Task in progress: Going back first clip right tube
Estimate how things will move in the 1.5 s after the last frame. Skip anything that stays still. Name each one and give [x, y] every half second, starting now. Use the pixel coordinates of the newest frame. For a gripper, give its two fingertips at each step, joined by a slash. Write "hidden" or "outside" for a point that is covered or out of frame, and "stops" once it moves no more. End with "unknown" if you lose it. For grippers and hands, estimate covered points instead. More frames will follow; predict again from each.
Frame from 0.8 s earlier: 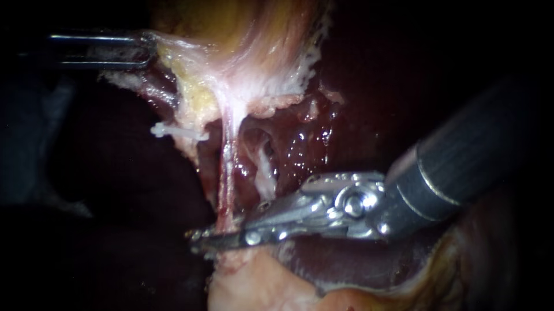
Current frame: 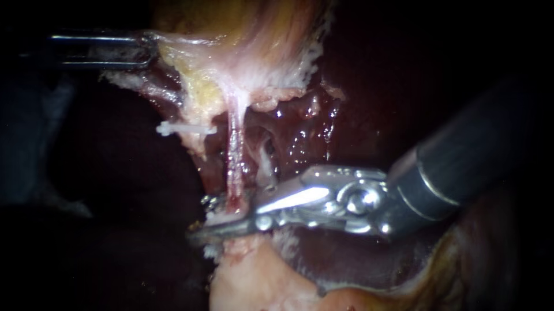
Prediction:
yellow gallbladder: [240, 48] [241, 48] [244, 50] [252, 53]
white surgical clip: [230, 220] [237, 211] [242, 208] [249, 209]
white surgical clip: [186, 129] [188, 129] [194, 131] [215, 142]
left gripper: [158, 39]/[153, 62] [160, 40]/[155, 64] [165, 44]/[160, 68] [187, 61]/[183, 85]
right gripper: [190, 228]/[192, 238] [262, 175]/[260, 219] [318, 148]/[316, 203] [329, 145]/[327, 200]

